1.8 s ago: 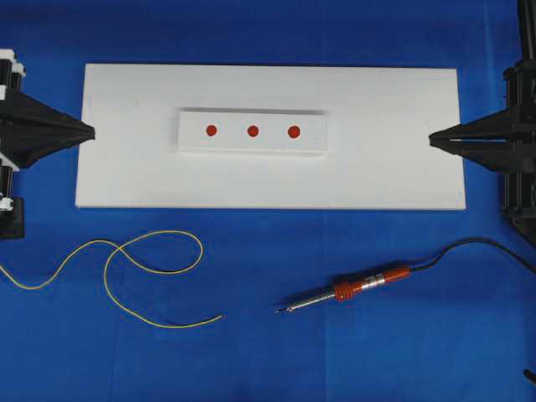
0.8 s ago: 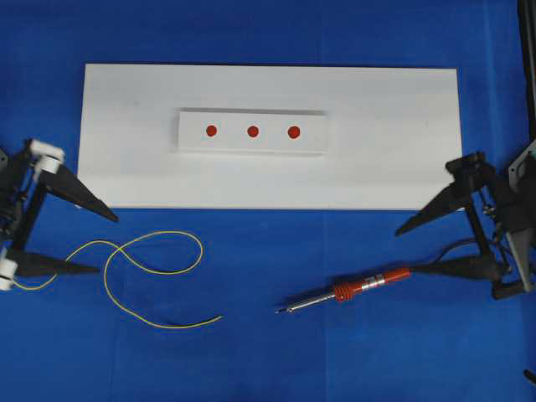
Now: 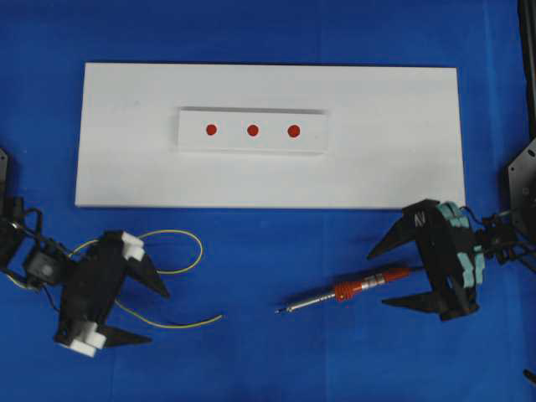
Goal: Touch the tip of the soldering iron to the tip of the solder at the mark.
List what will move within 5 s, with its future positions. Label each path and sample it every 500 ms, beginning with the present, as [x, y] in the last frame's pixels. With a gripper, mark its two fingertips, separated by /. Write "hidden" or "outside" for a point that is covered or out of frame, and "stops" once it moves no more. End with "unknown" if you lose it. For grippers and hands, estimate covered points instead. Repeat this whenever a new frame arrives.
yellow solder wire: [121, 273] [121, 273] [120, 266] [119, 259] [117, 251] [105, 201] [105, 195] [106, 189] [111, 184] stops
red-handled soldering iron: [352, 289] [352, 289] [356, 272] [361, 255] [365, 237] [353, 150] [346, 132] [340, 119] [335, 123] [324, 123] [291, 126]
robot's left gripper: [167, 294]/[144, 346] [171, 311]/[156, 348] [160, 328]/[158, 332] [149, 326]/[147, 331] [145, 269]/[144, 274] [144, 157]/[145, 162] [148, 129]/[149, 133] [160, 139]/[161, 144] [172, 147]/[173, 151] stops
robot's right gripper: [389, 307]/[374, 253] [378, 309]/[366, 260] [363, 290]/[362, 283] [367, 289]/[366, 282] [374, 246]/[373, 239] [360, 158]/[360, 150] [349, 127]/[350, 120] [347, 129]/[348, 121] [344, 132]/[345, 125] [334, 131]/[335, 124] [302, 131]/[303, 124]

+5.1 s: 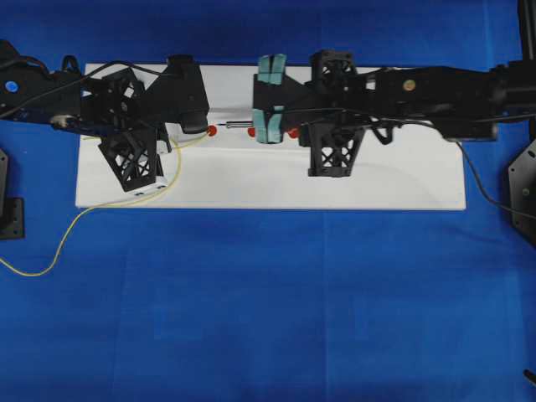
yellow solder wire: [111, 184] [111, 184] [111, 184] [111, 184] [111, 184] [111, 184] [111, 184] [110, 184] [105, 189] [99, 193] [99, 193]
red-handled soldering iron: [285, 126] [281, 128] [280, 129] [280, 130] [280, 131] [280, 131] [280, 131] [280, 131] [280, 131] [283, 128] [300, 118]
robot's left gripper: [171, 148]/[172, 152] [170, 148]/[171, 152] [170, 148]/[171, 152] [171, 148]/[172, 152] [171, 148]/[172, 152] [171, 148]/[172, 152] [170, 148]/[171, 152] [172, 148]/[172, 152] [156, 145]/[157, 149] [131, 142]/[132, 147] [129, 143]/[130, 147]
robot's right gripper: [298, 131]/[299, 124] [293, 135]/[294, 128] [292, 134]/[293, 128] [291, 136]/[292, 129] [291, 137]/[292, 130] [291, 137]/[292, 130] [291, 137]/[292, 130] [291, 137]/[292, 130] [291, 137]/[292, 130] [291, 137]/[292, 130] [313, 125]/[314, 117]

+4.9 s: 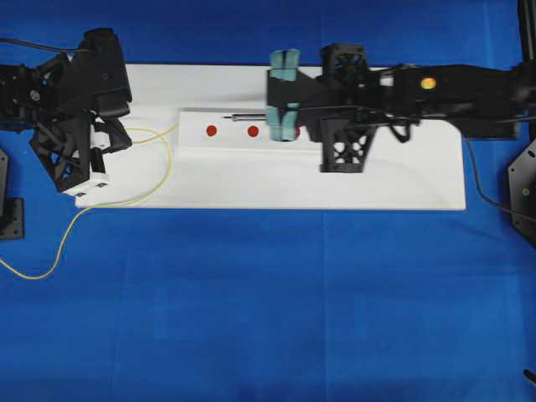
yellow solder wire: [99, 193] [98, 193] [107, 191] [116, 188] [126, 186] stops
red-handled soldering iron: [297, 118] [311, 116] [317, 114] [322, 112] [327, 110] [326, 119] [322, 129] stops
robot's left gripper: [130, 142]/[131, 147] [128, 142]/[129, 147] [183, 145]/[184, 149] [225, 149]/[226, 153] [218, 150]/[219, 154] stops
robot's right gripper: [306, 125]/[307, 118] [318, 124]/[319, 117] [329, 118]/[330, 111] [332, 117]/[333, 109] [334, 118]/[335, 110] [335, 130]/[336, 123] [334, 135]/[335, 128] [336, 138]/[337, 132] stops

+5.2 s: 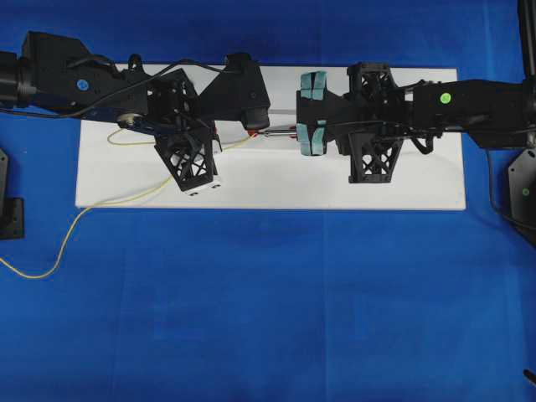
yellow solder wire: [126, 186] [126, 186] [115, 185] [110, 185] [109, 185] [116, 185] [129, 184] [137, 182] stops
red-handled soldering iron: [322, 132] [321, 132] [321, 132] [324, 131] [350, 126] [373, 122] [385, 121] [382, 124] [381, 125] [373, 130] [364, 133]
robot's left gripper: [218, 149]/[219, 154] [218, 149]/[219, 153] [194, 142]/[195, 147] [167, 140]/[168, 145] [166, 141]/[167, 145] [167, 140]/[169, 145] [228, 143]/[229, 147] [257, 146]/[258, 150] stops
robot's right gripper: [338, 139]/[338, 133] [336, 139]/[337, 132] [336, 139]/[337, 132] [336, 139]/[337, 132] [356, 131]/[357, 124] [384, 131]/[386, 124] [391, 131]/[393, 124] [392, 133]/[393, 126] [391, 134]/[393, 127] [386, 139]/[388, 133] [377, 141]/[379, 134]

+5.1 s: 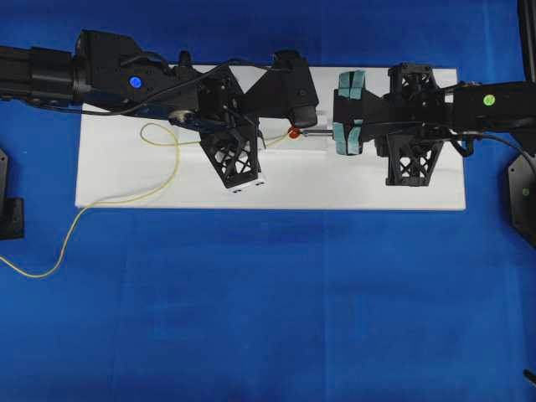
yellow solder wire: [141, 181] [141, 181] [141, 182] [141, 182] [141, 182] [141, 182] [132, 184] [125, 185] [120, 185] [114, 186] [114, 213]
red-handled soldering iron: [362, 133] [360, 133] [360, 133] [360, 133] [360, 133] [360, 133] [360, 133] [371, 131] [385, 129] [400, 127] [392, 180]
robot's left gripper: [261, 146]/[262, 151] [260, 147]/[261, 151] [260, 149]/[261, 154] [260, 149]/[261, 153] [260, 149]/[261, 153] [260, 149]/[261, 153] [240, 142]/[241, 147] [196, 142]/[197, 147] [190, 143]/[191, 148] [182, 144]/[183, 149] [167, 196]/[168, 201]
robot's right gripper: [378, 141]/[379, 135] [377, 141]/[378, 134] [377, 141]/[378, 134] [377, 141]/[378, 134] [377, 141]/[378, 134] [377, 141]/[378, 134] [377, 141]/[378, 134] [377, 141]/[378, 134] [391, 136]/[392, 129] [413, 135]/[415, 128] [408, 173]/[409, 165]

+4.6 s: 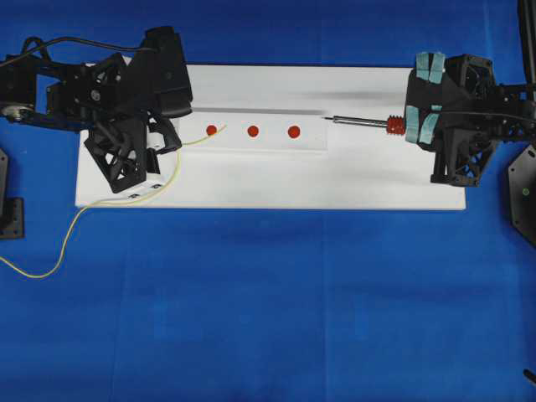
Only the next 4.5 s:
yellow solder wire: [113, 186] [114, 222] [115, 259] [117, 265] stops
red-handled soldering iron: [404, 126] [389, 198] [374, 270] [364, 291] [358, 298] stops
robot's left gripper: [182, 144]/[183, 149] [160, 226]/[160, 232] [154, 313]/[153, 318] [165, 316]/[165, 321] [167, 298]/[162, 346] [151, 277]/[143, 329] [133, 145]/[126, 204] [80, 91]/[81, 151] [54, 109]/[56, 163] [54, 110]/[55, 163]
robot's right gripper: [412, 135]/[413, 128] [407, 197]/[407, 190] [388, 280]/[387, 272] [369, 302]/[368, 296] [366, 308]/[366, 294] [371, 305]/[366, 250] [388, 167]/[400, 105] [441, 139]/[454, 79] [442, 172]/[447, 119] [434, 181]/[437, 130]

